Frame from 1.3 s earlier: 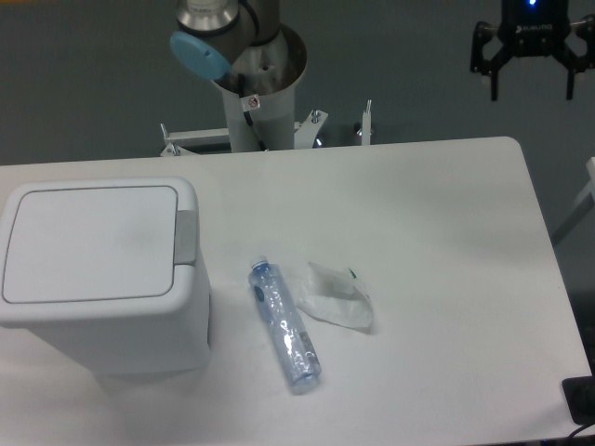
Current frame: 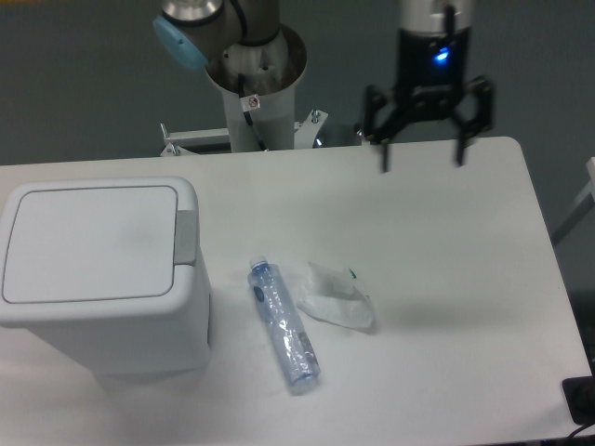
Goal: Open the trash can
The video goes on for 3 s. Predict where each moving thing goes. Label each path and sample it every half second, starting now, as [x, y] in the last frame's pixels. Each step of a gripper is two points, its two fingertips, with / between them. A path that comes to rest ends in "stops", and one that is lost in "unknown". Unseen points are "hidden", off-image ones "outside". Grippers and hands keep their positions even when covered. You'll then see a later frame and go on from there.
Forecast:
white trash can lid: [90, 243] [90, 243] [90, 243] [90, 243] [90, 243] [61, 236] [11, 223]
gripper: [448, 165]/[380, 171] [318, 226]/[250, 221] [275, 247]/[210, 242] [256, 250]/[192, 245] [256, 250]/[191, 245] [255, 250]/[191, 245] [295, 241]/[223, 238]

